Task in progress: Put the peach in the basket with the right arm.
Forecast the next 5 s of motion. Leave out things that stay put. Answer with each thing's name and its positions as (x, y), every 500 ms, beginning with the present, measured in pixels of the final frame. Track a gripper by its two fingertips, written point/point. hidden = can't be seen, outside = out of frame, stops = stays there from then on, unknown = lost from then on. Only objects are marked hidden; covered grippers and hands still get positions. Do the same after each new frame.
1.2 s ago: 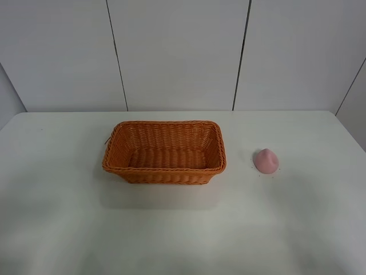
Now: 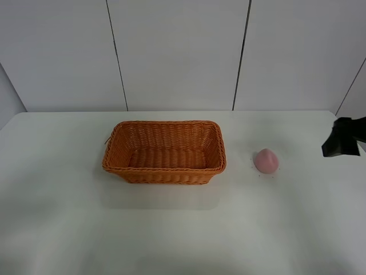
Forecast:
pink peach: (266, 161) (266, 161) (266, 161) (267, 161) (267, 160) (263, 151) (234, 136) (205, 120) (186, 129) (174, 152) (171, 156)
black robot gripper: (325, 156)/(365, 155) (298, 157)/(336, 155) (270, 158)/(306, 156) (250, 160)/(281, 157) (256, 164)/(277, 160) (259, 152)/(267, 148) (230, 136)/(236, 132) (200, 120)/(206, 116) (181, 132)/(188, 126) (168, 157)/(179, 151) (153, 137)/(186, 126)

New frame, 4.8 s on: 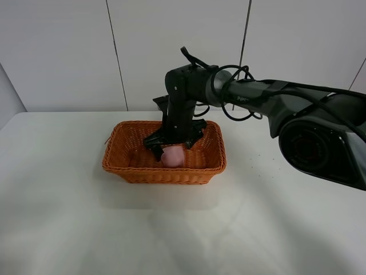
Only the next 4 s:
black robot gripper: (159, 161)/(188, 149) (147, 112)/(183, 102) (179, 98)/(213, 91) (255, 84)/(290, 84) (270, 88)/(305, 89) (306, 132)/(343, 131) (346, 189)/(365, 188) outside outside

